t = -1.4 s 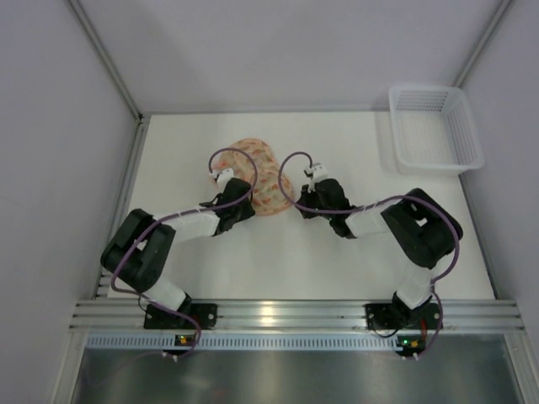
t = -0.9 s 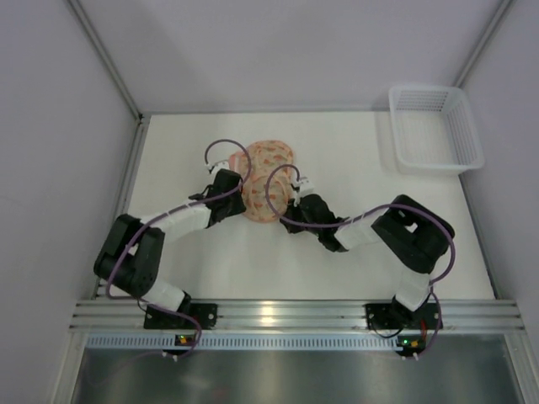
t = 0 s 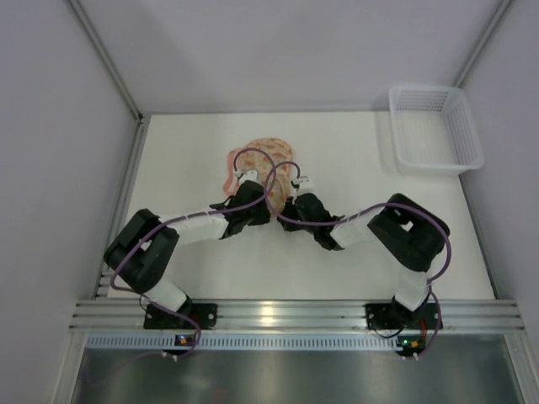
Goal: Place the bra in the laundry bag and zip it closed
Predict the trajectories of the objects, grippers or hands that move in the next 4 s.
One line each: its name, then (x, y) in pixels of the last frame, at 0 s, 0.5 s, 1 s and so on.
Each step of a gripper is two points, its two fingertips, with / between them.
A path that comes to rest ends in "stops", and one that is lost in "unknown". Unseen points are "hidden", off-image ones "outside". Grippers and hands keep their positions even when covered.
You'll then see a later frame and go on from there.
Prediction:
robot's left gripper: (263, 215)/(270, 215) (266, 211)/(272, 210) (266, 212)/(272, 210) (266, 213)/(272, 211) (261, 212)/(269, 212) (223, 170)/(248, 167) (201, 199)/(226, 194) (202, 204)/(226, 199) (201, 204)/(226, 199)
robot's right gripper: (278, 218)/(278, 218) (279, 217)/(279, 217) (286, 209)/(286, 209) (291, 204)/(291, 204) (290, 193)/(313, 187) (328, 158)/(356, 156) (336, 196)/(362, 194) (335, 192)/(360, 190) (336, 191)/(361, 189)

